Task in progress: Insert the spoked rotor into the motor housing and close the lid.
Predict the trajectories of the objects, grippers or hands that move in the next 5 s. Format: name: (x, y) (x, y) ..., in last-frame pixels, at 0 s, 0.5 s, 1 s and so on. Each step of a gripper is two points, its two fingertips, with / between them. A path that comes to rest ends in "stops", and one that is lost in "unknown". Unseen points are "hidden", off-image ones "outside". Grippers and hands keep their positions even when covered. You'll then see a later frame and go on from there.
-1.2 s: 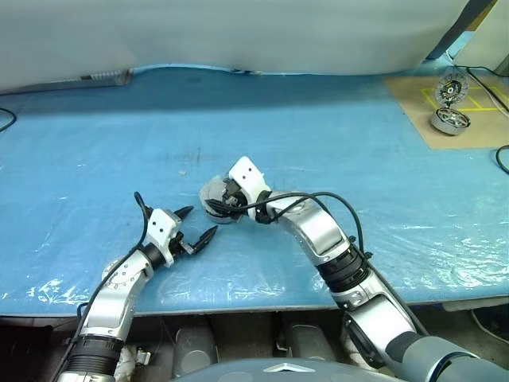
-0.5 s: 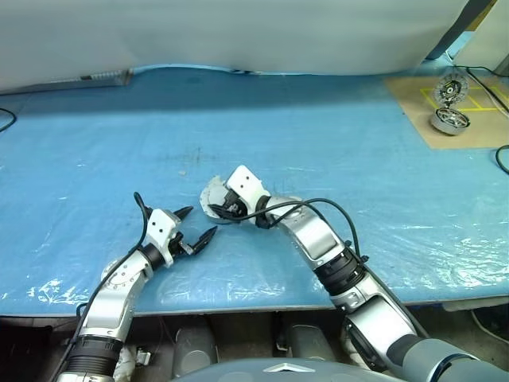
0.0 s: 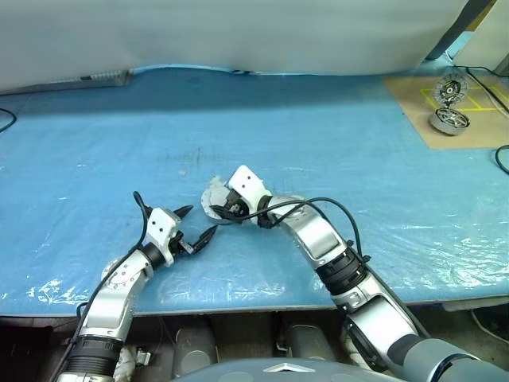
gray round motor lid: (220, 198) (220, 198) (221, 199) (222, 199) (223, 198) (222, 198) (224, 198) (227, 198) stops
left gripper: (193, 206)/(218, 225) (193, 207)/(218, 226) (193, 206)/(218, 225) (190, 206)/(208, 215) (184, 208)/(192, 200) (197, 201)/(204, 188) (205, 205)/(212, 195) (208, 204)/(214, 193) stops
right gripper: (209, 206)/(227, 188) (208, 206)/(226, 189) (210, 207)/(228, 189) (211, 207)/(228, 189) (211, 205)/(228, 189) (211, 205)/(228, 189) (211, 205)/(228, 189) (234, 200)/(256, 188) (236, 197)/(246, 204) (243, 209)/(248, 216) (239, 202)/(247, 209)

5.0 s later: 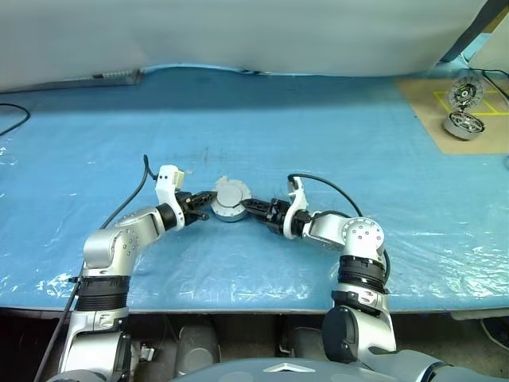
gray round motor lid: (231, 197) (231, 197) (227, 196) (234, 182) (229, 160) (214, 163) (211, 164) (214, 162) (228, 155) (219, 160) (215, 162)
silver round motor housing: (231, 203) (231, 203) (227, 201) (234, 188) (230, 166) (215, 168) (212, 170) (215, 167) (228, 160) (219, 165) (215, 166)
left gripper: (212, 203)/(218, 193) (212, 203)/(218, 193) (208, 203)/(214, 193) (199, 186)/(208, 172) (209, 187)/(211, 167) (214, 182)/(212, 159) (212, 176)/(212, 154) (216, 171)/(217, 154) (229, 162)/(233, 146) (205, 176)/(218, 165) (186, 193)/(210, 193)
right gripper: (239, 202)/(247, 209) (236, 198)/(245, 208) (236, 200)/(243, 209) (243, 188)/(249, 198) (239, 167)/(244, 177) (225, 168)/(231, 180) (225, 174)/(234, 181) (243, 190)/(264, 178) (250, 198)/(274, 177) (253, 206)/(278, 188) (259, 210)/(285, 197)

